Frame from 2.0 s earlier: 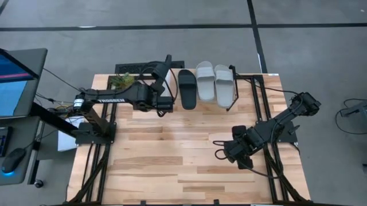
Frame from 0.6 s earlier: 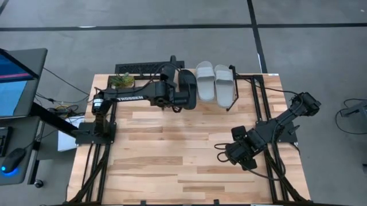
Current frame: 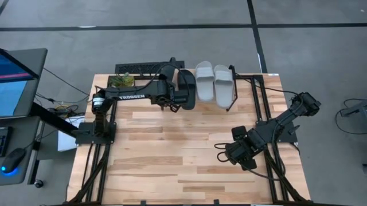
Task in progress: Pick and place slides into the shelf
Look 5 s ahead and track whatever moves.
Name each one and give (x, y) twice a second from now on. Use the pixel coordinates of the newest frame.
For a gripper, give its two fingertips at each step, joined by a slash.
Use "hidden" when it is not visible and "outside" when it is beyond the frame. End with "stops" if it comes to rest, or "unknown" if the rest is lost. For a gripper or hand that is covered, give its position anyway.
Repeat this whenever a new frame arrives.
robot's left gripper: (160, 97)/(162, 98) (159, 97)/(162, 99) (159, 97)/(161, 99) (158, 96)/(163, 100) (163, 99)/(171, 105) (163, 98)/(171, 103) (160, 94)/(168, 99) (148, 79)/(157, 86) (125, 75)/(131, 86) (131, 81)/(133, 94) (152, 69)/(159, 79)
robot's right gripper: (241, 158)/(237, 144) (240, 157)/(237, 144) (240, 157)/(237, 144) (240, 158)/(236, 144) (240, 158)/(236, 144) (240, 158)/(236, 144) (240, 158)/(236, 144) (217, 146)/(219, 132) (189, 106)/(195, 96) (190, 87)/(196, 78) (218, 73)/(225, 63)

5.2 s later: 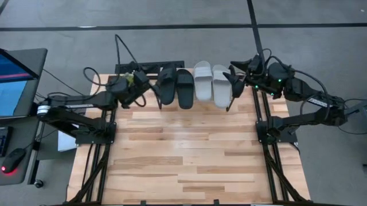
robot's left gripper: (158, 63)/(167, 72) (154, 57)/(155, 57) (162, 67)/(162, 67) (163, 71)/(163, 71) (168, 72)/(168, 72) (173, 76)/(173, 76) (174, 74)/(174, 74) (171, 76)/(171, 76) (177, 85)/(177, 85) (175, 77)/(175, 77) (158, 64)/(158, 64)
robot's right gripper: (223, 72)/(230, 63) (223, 66)/(232, 58) (226, 71)/(234, 63) (231, 76)/(239, 67) (232, 76)/(240, 68) (232, 76)/(240, 68) (232, 76)/(240, 68) (232, 77)/(240, 69) (233, 80)/(242, 71) (235, 90)/(243, 82) (230, 93)/(238, 85)

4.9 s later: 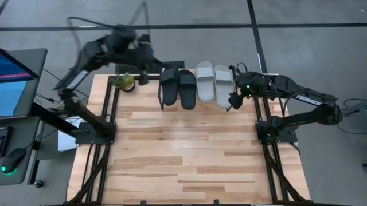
robot's left gripper: (164, 65)/(164, 65) (137, 65)/(137, 65) (119, 67)/(119, 67) (118, 71)/(118, 71) (118, 71)/(118, 71) stops
robot's right gripper: (230, 94)/(237, 85) (235, 85)/(235, 85) (234, 89)/(234, 89) (229, 88)/(229, 88) (226, 86)/(226, 86) (233, 83)/(233, 83) (234, 83)/(234, 83) (217, 79)/(217, 79) (204, 83)/(204, 83) (204, 85)/(204, 85) (210, 81)/(210, 81)

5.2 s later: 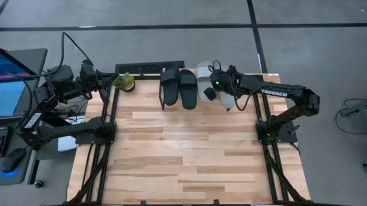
robot's right gripper: (214, 81)/(214, 81) (214, 81)/(214, 81) (209, 81)/(209, 81) (208, 80)/(208, 80) (215, 79)/(215, 79) (212, 81)/(212, 81) (204, 76)/(204, 76) (202, 99)/(202, 99) (195, 101)/(195, 101) (198, 98)/(198, 98) (198, 97)/(198, 97)

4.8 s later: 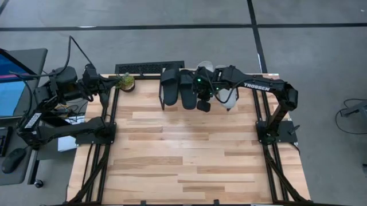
robot's right gripper: (198, 97)/(198, 97) (197, 97)/(197, 97) (197, 98)/(197, 98) (197, 99)/(197, 99) (200, 99)/(200, 99) (203, 99)/(203, 99) (197, 80)/(197, 80) (193, 56)/(193, 56) (190, 64)/(190, 64) (193, 60)/(193, 60) (196, 59)/(196, 59)

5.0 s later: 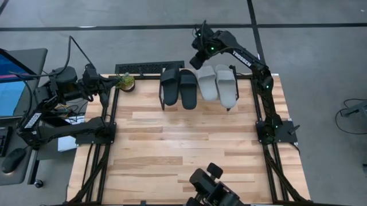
robot's right gripper: (196, 59)/(196, 59) (195, 62)/(195, 62) (194, 66)/(194, 66) (200, 67)/(200, 67) (192, 67)/(192, 67) (184, 69)/(184, 69) (188, 74)/(188, 74) (188, 78)/(188, 78) (192, 78)/(192, 78) (196, 79)/(196, 79) (198, 72)/(198, 72)

